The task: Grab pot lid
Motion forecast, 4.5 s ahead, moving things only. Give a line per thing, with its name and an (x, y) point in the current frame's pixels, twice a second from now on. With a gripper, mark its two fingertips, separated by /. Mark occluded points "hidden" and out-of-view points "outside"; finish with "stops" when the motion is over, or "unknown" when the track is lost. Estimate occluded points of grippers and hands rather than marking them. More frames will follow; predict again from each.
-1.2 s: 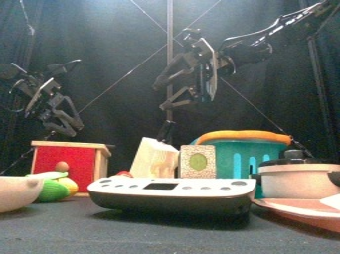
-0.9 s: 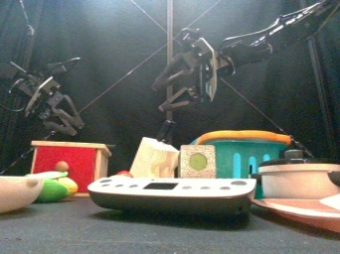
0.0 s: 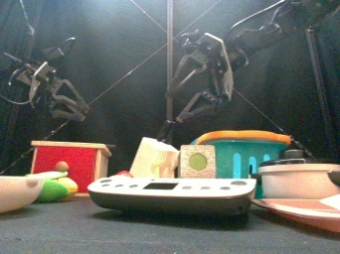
robot's right gripper: (168, 87)/(177, 111) (204, 72)/(214, 106) (260, 49)/(275, 96) (293, 50)/(313, 91) (276, 91)/(303, 110) (277, 119)/(303, 134) (275, 137)/(300, 147) (276, 143)/(300, 151) (279, 146)/(299, 153) (280, 149)/(299, 155)

